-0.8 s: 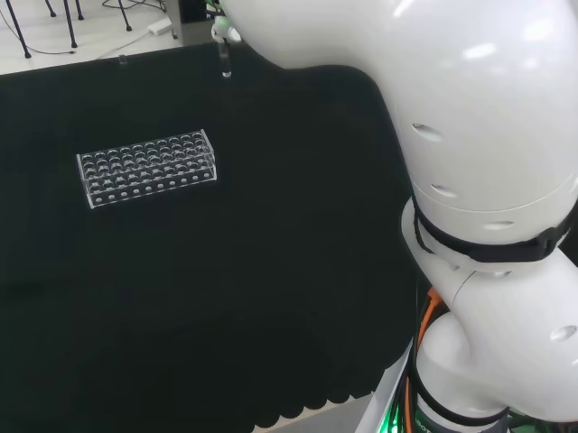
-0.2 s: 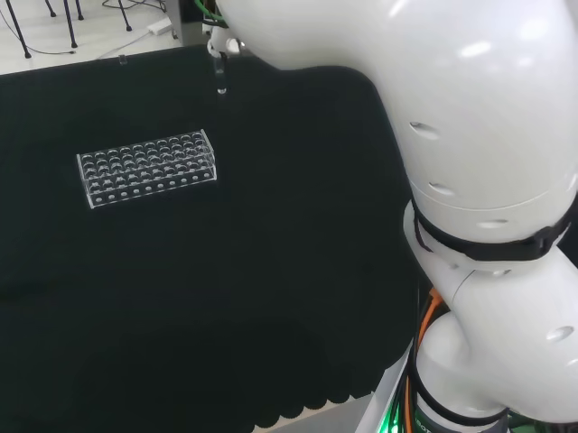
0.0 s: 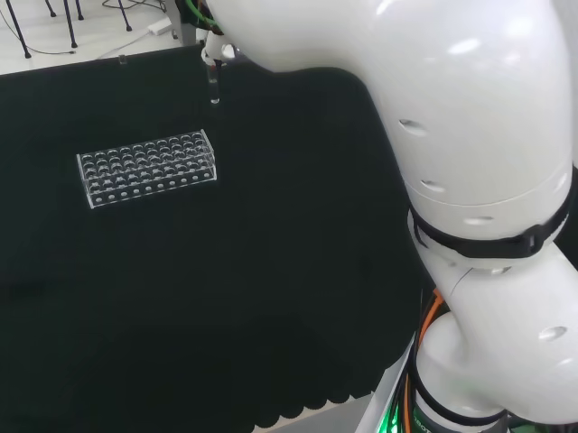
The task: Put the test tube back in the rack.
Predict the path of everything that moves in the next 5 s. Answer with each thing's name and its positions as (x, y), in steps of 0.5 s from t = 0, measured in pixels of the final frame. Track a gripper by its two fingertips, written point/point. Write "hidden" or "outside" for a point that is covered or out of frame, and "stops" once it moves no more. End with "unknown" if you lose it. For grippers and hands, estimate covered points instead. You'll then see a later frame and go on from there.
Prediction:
clear test tube: (212, 81) (204, 93) (204, 106) (196, 115) (196, 122) (195, 129) (198, 131) (200, 133) (199, 134) stops
robot gripper: (206, 63)/(219, 63) (198, 73)/(210, 73) (197, 86)/(210, 86) (190, 95)/(202, 95) (190, 102)/(202, 102) (189, 108)/(201, 108) (191, 111)/(203, 111) (192, 113)/(205, 113) (192, 115)/(205, 115) (192, 115)/(205, 115) (193, 119)/(206, 119)

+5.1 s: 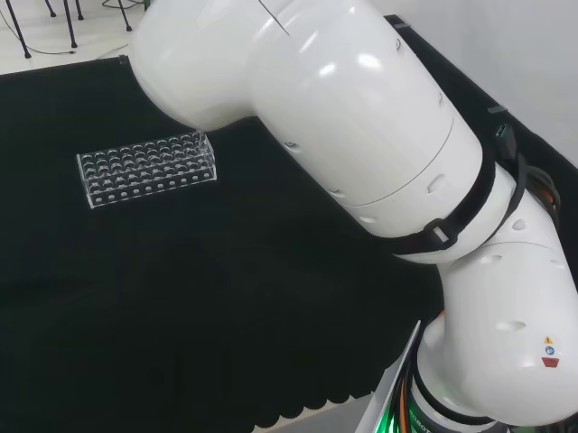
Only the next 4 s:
clear test tube: (201, 139) (200, 140) (200, 142) (201, 144) (201, 145) (202, 148) (203, 152) stops
robot gripper: (193, 120)/(206, 120) (192, 121)/(205, 121) (193, 124)/(206, 124) (194, 126)/(206, 126) (194, 127)/(207, 127) (194, 130)/(207, 130) (194, 136)/(208, 136) (186, 137)/(215, 135) (181, 130)/(223, 126)

